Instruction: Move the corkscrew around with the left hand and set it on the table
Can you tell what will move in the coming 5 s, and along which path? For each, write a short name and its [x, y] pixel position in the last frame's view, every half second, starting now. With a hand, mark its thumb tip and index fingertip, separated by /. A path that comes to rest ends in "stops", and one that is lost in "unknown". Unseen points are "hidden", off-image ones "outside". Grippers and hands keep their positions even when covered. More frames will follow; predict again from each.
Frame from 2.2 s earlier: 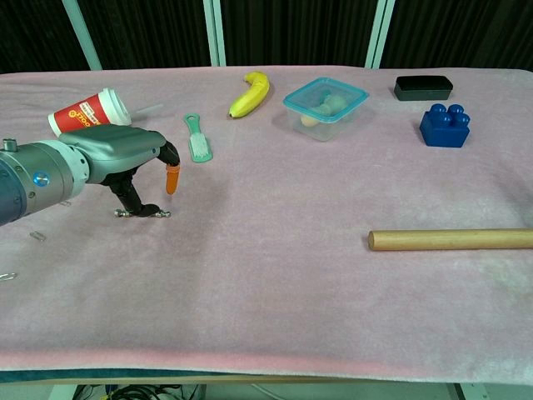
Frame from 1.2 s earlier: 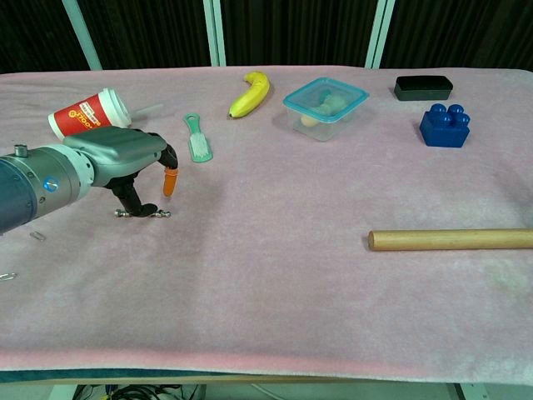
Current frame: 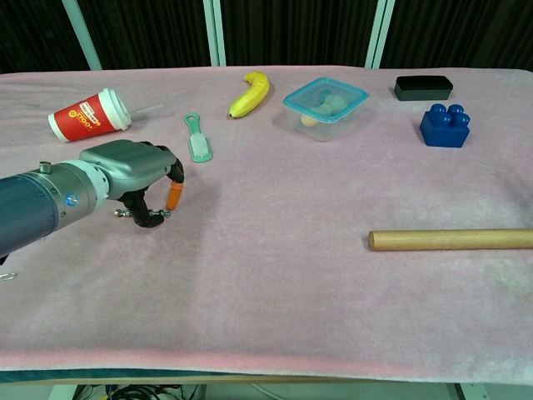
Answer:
chain of silver magnetic balls: [142, 214] [145, 209] [147, 204] [147, 198] [147, 181] [138, 161] [112, 150] [84, 164] [57, 174] [49, 178] [53, 169]
small metal paper clip: hidden hidden hidden hidden [63, 202] [63, 202] [63, 202] [63, 202] [63, 202] [63, 202] [66, 191]
left robot hand: [162, 219]/[170, 209] [166, 218]/[171, 211] [168, 216]/[172, 211] [166, 208]/[170, 202] [153, 180]/[157, 173] [127, 144]/[131, 138] [100, 134]/[103, 128] [72, 148]/[75, 143] [45, 158]/[48, 152] [36, 163]/[38, 157] [40, 154]/[42, 148]

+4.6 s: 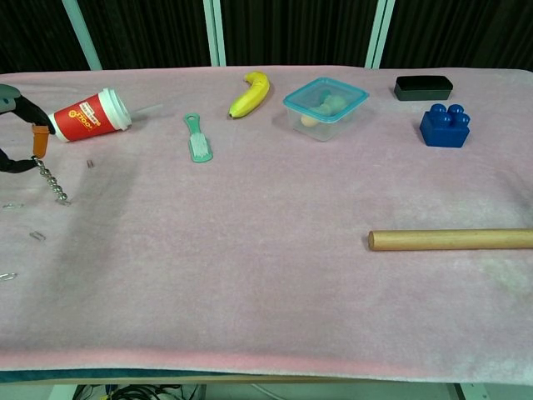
chain of silver magnetic balls: [50, 178] [54, 166] [65, 149] [79, 136] [82, 145] [82, 138] [28, 140] hidden [0, 198] [5, 187] [4, 190]
small metal paper clip: [63, 202] [67, 187] [77, 169] [88, 156] [89, 164] [92, 158] [42, 162] hidden [2, 205] [14, 202] [13, 208]
small metal paper clip: [90, 164] [90, 164] [90, 164] [90, 164] [91, 163] [93, 157] [43, 162] hidden [4, 203] [17, 201] [17, 207]
long silver paper clip: [12, 206] [12, 206] [12, 206] [12, 206] [12, 206] [12, 206] [12, 206] [12, 206] [12, 205] [26, 203] [27, 208]
left robot hand: [37, 162]/[39, 157] [41, 151]/[43, 145] [53, 134]/[56, 129] [68, 120]/[71, 115] [72, 129]/[75, 123] [72, 123]/[74, 118] [14, 123]/[17, 118] outside outside [0, 158]/[0, 152] [0, 165]/[0, 158]

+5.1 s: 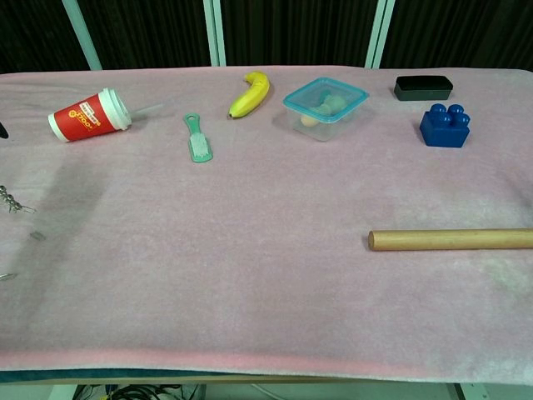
chain of silver magnetic balls: [3, 192] [15, 215] [28, 219] [17, 219] [7, 240] [1, 266] [1, 269] [1, 272] [30, 226] [97, 201] [160, 203]
small metal paper clip: [12, 209] [26, 236] [37, 239] [28, 240] [13, 256] [3, 272] [3, 276] [3, 277] [42, 246] [109, 226] [168, 227]
small metal paper clip: [17, 208] [29, 234] [41, 240] [32, 239] [18, 254] [5, 270] [4, 274] [4, 275] [45, 244] [113, 225] [171, 225]
long silver paper clip: [27, 209] [38, 236] [52, 241] [42, 240] [28, 256] [14, 273] [12, 277] [12, 278] [53, 246] [121, 225] [179, 225]
small metal paper clip: [37, 236] [37, 236] [37, 238] [28, 236] [14, 252] [3, 269] [3, 273] [3, 274] [41, 243] [108, 223] [166, 224]
long silver paper clip: [7, 277] [7, 277] [7, 277] [7, 277] [7, 277] [7, 277] [7, 277] [7, 277] [48, 246] [115, 226] [172, 226]
left robot hand: [0, 167]/[0, 160] [0, 197]/[2, 191] [13, 203]/[17, 198] [4, 201]/[5, 195] [0, 216]/[0, 209] [0, 233]/[0, 226] [0, 237]/[0, 230] [0, 238]/[0, 231] [18, 204]/[21, 197] [82, 184]/[87, 178] [148, 185]/[151, 180]

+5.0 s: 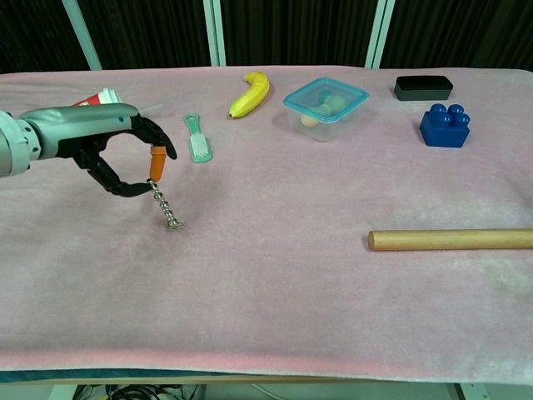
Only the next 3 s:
long silver paper clip: [182, 226] [178, 233] [178, 231] [183, 219] [184, 213] stops
left robot hand: [151, 186]/[154, 181] [148, 192]/[150, 186] [146, 189]/[149, 184] [143, 181]/[149, 178] [124, 201]/[156, 149] [49, 160]/[95, 78] [5, 132]/[57, 38]

